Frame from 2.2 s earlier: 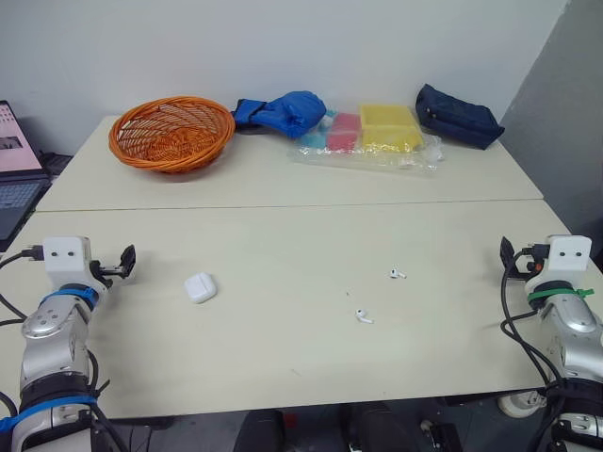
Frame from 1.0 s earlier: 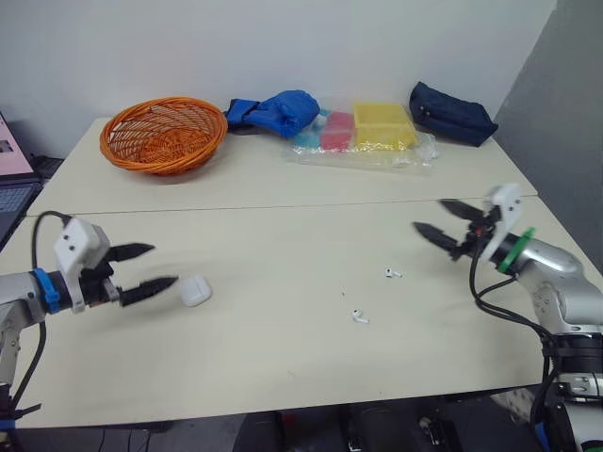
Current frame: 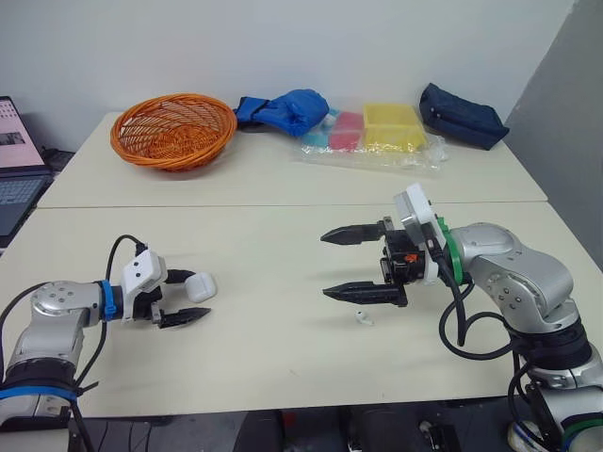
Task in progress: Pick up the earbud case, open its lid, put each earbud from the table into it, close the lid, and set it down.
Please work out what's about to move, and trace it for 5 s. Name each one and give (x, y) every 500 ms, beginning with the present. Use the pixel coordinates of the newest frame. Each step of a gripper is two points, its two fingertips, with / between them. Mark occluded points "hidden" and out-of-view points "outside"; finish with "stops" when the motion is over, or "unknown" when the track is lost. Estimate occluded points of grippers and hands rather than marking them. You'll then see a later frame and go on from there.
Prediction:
white earbud case: (200, 287) (205, 285) (269, 212) (314, 196) (313, 196) (311, 196) (315, 191) (333, 200) (330, 212) (321, 215) (319, 215)
left gripper: (200, 275)/(211, 310) (204, 274)/(213, 299) (271, 195)/(276, 231) (318, 175)/(315, 216) (316, 175)/(314, 216) (314, 175)/(312, 216) (315, 170)/(316, 217) (309, 160)/(310, 212) (310, 182)/(307, 219) (317, 201)/(312, 226) (321, 202)/(318, 224)
right gripper: (320, 239)/(322, 292) (322, 236)/(323, 289) (333, 214)/(327, 246) (315, 202)/(307, 218) (310, 203)/(302, 214) (305, 203)/(298, 211) (307, 200)/(299, 206) (328, 203)/(321, 214) (329, 211)/(321, 226) (320, 213)/(312, 229) (319, 213)/(311, 229)

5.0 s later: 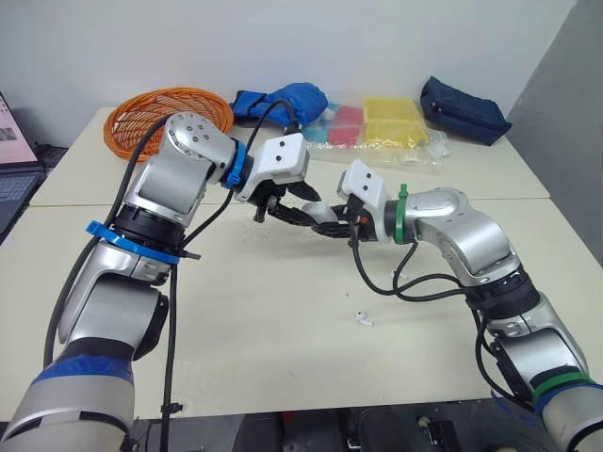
white earbud case: (319, 215) (319, 217) (319, 216) (319, 217) (319, 217) (316, 213) (316, 202) (325, 196) (321, 192) (313, 188) (303, 186)
left gripper: (321, 202)/(318, 224) (318, 206)/(318, 224) (320, 203)/(315, 230) (317, 207)/(316, 226) (316, 208)/(316, 226) (311, 206)/(314, 222) (311, 200)/(317, 213) (317, 197)/(325, 208) (313, 194)/(322, 205) (306, 191)/(315, 201) (298, 191)/(308, 200)
right gripper: (319, 213)/(311, 229) (318, 214)/(310, 230) (319, 213)/(312, 229) (319, 213)/(312, 229) (319, 212)/(311, 230) (333, 189)/(320, 221) (347, 161)/(327, 205) (346, 163)/(328, 205) (363, 163)/(346, 200) (376, 189)/(360, 221) (369, 264)/(354, 298)

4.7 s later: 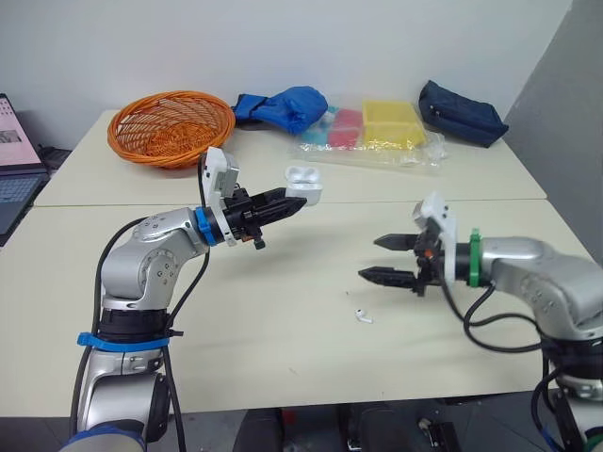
white earbud case: (303, 186) (303, 187) (304, 188) (305, 192) (307, 196) (311, 202) (318, 194) stops
white earbud: (364, 316) (364, 316) (366, 317) (404, 310) (499, 304) (520, 306) (531, 308) (533, 310) stops
left gripper: (298, 190)/(307, 200) (298, 192)/(308, 201) (299, 193)/(308, 202) (299, 196)/(308, 206) (301, 200)/(311, 210) (305, 206)/(315, 218) (311, 199)/(322, 210) stops
right gripper: (373, 242)/(358, 272) (366, 279)/(351, 315) (360, 302)/(352, 327) (393, 304)/(392, 315) (488, 299)/(490, 311) (508, 302)/(512, 314) (520, 305)/(524, 315) (523, 303)/(529, 320) (527, 301)/(533, 324) (530, 300)/(537, 327) (526, 300)/(532, 325)

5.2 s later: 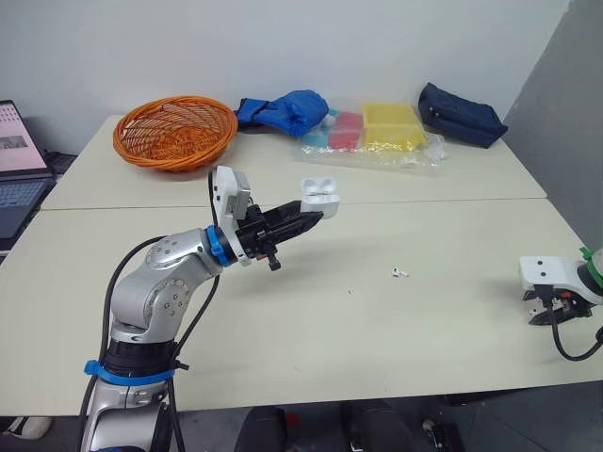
white earbud case: (319, 198) (319, 198) (319, 197) (319, 197) (319, 197) (320, 198) (319, 197) (326, 182) (333, 168) (339, 156) (341, 156)
white earbud: (536, 314) (535, 313) (536, 313) (536, 313) (536, 312) (536, 312) (534, 314) (462, 253) (390, 192) (332, 145) (334, 147)
left gripper: (313, 202)/(324, 214) (313, 202)/(324, 214) (313, 202)/(324, 213) (313, 201)/(324, 212) (313, 202)/(324, 213) (313, 202)/(324, 214) (313, 201)/(324, 213) (320, 186)/(333, 198) (328, 172)/(341, 183) (334, 161)/(348, 171) (335, 161)/(349, 171)
right gripper: (523, 299)/(529, 323) (527, 306)/(529, 318) (528, 303)/(530, 321) (528, 301)/(531, 324) (528, 305)/(529, 320) (529, 306)/(530, 321) (528, 308)/(529, 318) (459, 245)/(457, 254) (390, 183)/(385, 190) (335, 134)/(327, 139) (335, 138)/(327, 143)

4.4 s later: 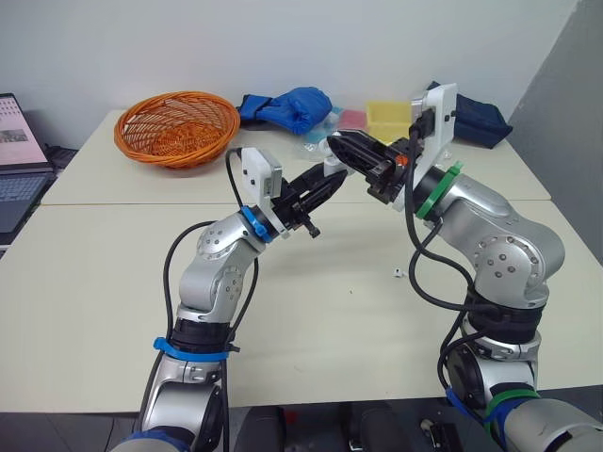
white earbud case: (338, 156) (340, 156) (342, 156) (345, 157) (341, 154) (332, 156) (327, 156) (325, 158) (325, 158) (325, 158) (324, 168)
white earbud: (332, 144) (333, 147) (335, 150) (338, 154) (335, 156) (326, 158) (321, 159) (319, 161) (319, 161) (319, 161) (318, 170)
white earbud: (398, 274) (398, 274) (398, 274) (398, 274) (398, 274) (398, 274) (398, 274) (398, 274) (398, 274) (402, 276) (524, 315)
left gripper: (334, 161)/(348, 170) (335, 161)/(349, 171) (337, 162)/(350, 172) (339, 163)/(353, 174) (336, 160)/(350, 171) (325, 162)/(339, 172) (320, 162)/(334, 172) (318, 164)/(333, 174) (318, 164)/(333, 174) (318, 164)/(333, 174) (318, 173)/(331, 184)
right gripper: (334, 133)/(327, 138) (335, 137)/(327, 142) (335, 141)/(328, 146) (340, 144)/(331, 150) (348, 139)/(334, 147) (383, 129)/(371, 143) (406, 254)/(399, 270) (401, 268)/(396, 284) (399, 266)/(395, 282) (398, 271)/(395, 281) (517, 310)/(519, 321)

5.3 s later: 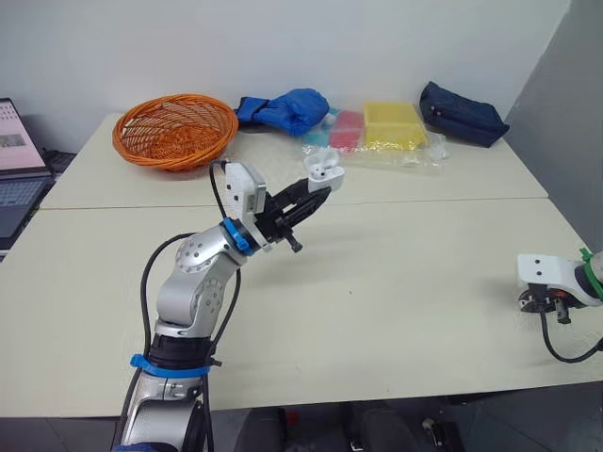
white earbud case: (324, 171) (326, 173) (327, 174) (328, 174) (329, 174) (333, 168) (337, 165) (341, 163) (342, 163) (344, 163) (353, 166)
white earbud: (318, 174) (320, 176) (321, 176) (322, 176) (323, 176) (328, 170) (332, 167) (336, 165) (337, 165) (336, 165) (347, 169)
white earbud: (525, 304) (533, 311) (521, 305) (509, 299) (497, 293) (392, 159) (363, 142) (354, 153) (353, 159) (353, 161) (364, 165)
left gripper: (318, 177)/(332, 187) (320, 179)/(334, 189) (321, 179)/(334, 190) (322, 179)/(335, 190) (322, 179)/(335, 190) (327, 173)/(341, 184) (331, 170)/(345, 181) (335, 169)/(349, 179) (336, 169)/(350, 179) (336, 169)/(351, 179) (346, 171)/(359, 183)
right gripper: (518, 299)/(521, 310) (524, 298)/(528, 318) (514, 294)/(516, 312) (504, 290)/(505, 305) (495, 286)/(494, 299) (389, 154)/(383, 164) (361, 137)/(353, 146) (355, 146)/(345, 156) (359, 148)/(346, 163) (382, 146)/(368, 168) (361, 129)/(361, 136)

